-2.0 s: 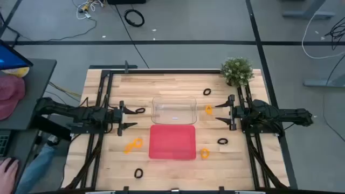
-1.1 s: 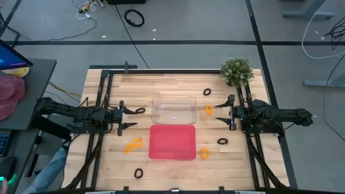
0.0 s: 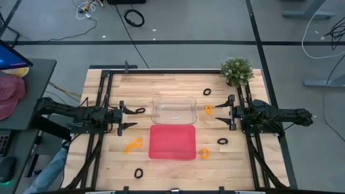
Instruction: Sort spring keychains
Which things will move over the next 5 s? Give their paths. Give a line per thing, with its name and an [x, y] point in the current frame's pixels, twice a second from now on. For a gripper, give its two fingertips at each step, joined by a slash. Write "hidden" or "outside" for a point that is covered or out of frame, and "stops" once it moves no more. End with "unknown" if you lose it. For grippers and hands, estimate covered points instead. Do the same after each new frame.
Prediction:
robot's right gripper: [216, 118]/[215, 107] [216, 118]/[215, 107] [216, 118]/[215, 107] [216, 118]/[215, 107] [216, 118]/[215, 107] [216, 118]/[215, 107] [216, 118]/[215, 107] [216, 118]/[215, 107] [216, 118]/[215, 107] [217, 116]/[217, 105] [242, 104]/[240, 92]

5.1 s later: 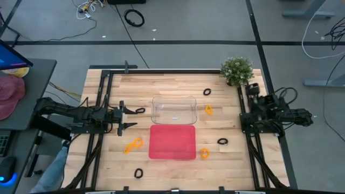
robot's right gripper: [252, 102]/[249, 89] [281, 96]/[276, 82] [277, 91]/[270, 75] [245, 102]/[237, 88] [226, 128]/[220, 115] [217, 143]/[213, 131] [215, 145]/[212, 134] [214, 148]/[211, 138] [207, 151]/[204, 141] [206, 152]/[203, 142] [206, 150]/[205, 147]

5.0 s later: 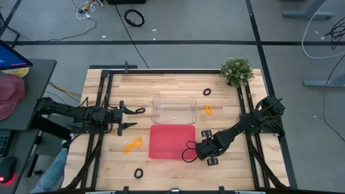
orange spring keychain: hidden hidden [197, 135] [185, 132] [181, 134] [180, 135] [180, 140] stops
robot's right gripper: [206, 150]/[205, 147] [216, 138]/[216, 138] [192, 129]/[192, 129] [186, 127]/[186, 126] [181, 130]/[181, 129] [181, 131]/[181, 128] [184, 134]/[182, 125] [195, 123]/[196, 114] [203, 112]/[206, 104] [207, 109]/[210, 103] [208, 111]/[211, 105]

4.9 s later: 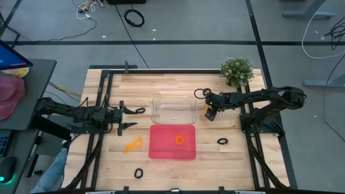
orange spring keychain: [209, 110] [209, 110] [206, 110] [201, 109] [197, 127] [187, 134] [183, 140] [182, 144] [182, 148] stops
robot's right gripper: [208, 110]/[212, 105] [209, 110]/[210, 108] [215, 105]/[216, 105] [203, 103]/[204, 103] [196, 126]/[196, 125] [185, 132]/[184, 131] [181, 137]/[181, 137] [181, 140]/[179, 134] [185, 139]/[183, 129] [200, 127]/[198, 116] [206, 113]/[207, 102]

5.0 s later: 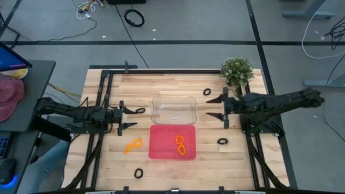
robot's left gripper: [138, 114]/[137, 123] [138, 114]/[137, 123] [138, 114]/[137, 123] [138, 114]/[137, 123] [138, 114]/[137, 123] [138, 114]/[137, 123] [138, 114]/[137, 123] [138, 113]/[137, 122] [136, 107]/[137, 113] [132, 104]/[129, 110] [124, 117]/[117, 127]
robot's right gripper: [206, 113]/[207, 102] [227, 106]/[226, 95] [232, 106]/[231, 95] [227, 105]/[227, 95] [220, 106]/[221, 97] [215, 110]/[216, 100] stops

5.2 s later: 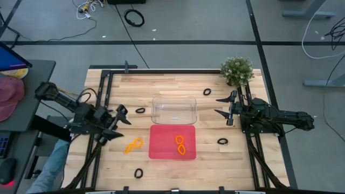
orange spring keychain: [138, 143] [138, 143] [138, 143] [138, 143] [138, 143] [138, 143] [138, 143] [143, 137] [148, 132] [153, 127] [165, 133]
robot's left gripper: [131, 124]/[124, 135] [149, 132]/[149, 143] [142, 131]/[145, 140] [135, 134]/[140, 142] [134, 134]/[140, 140] [132, 137]/[137, 142] [133, 138]/[137, 143] [135, 140]/[135, 140] [131, 123]/[131, 123] [149, 124]/[149, 124] [164, 130]/[164, 130]

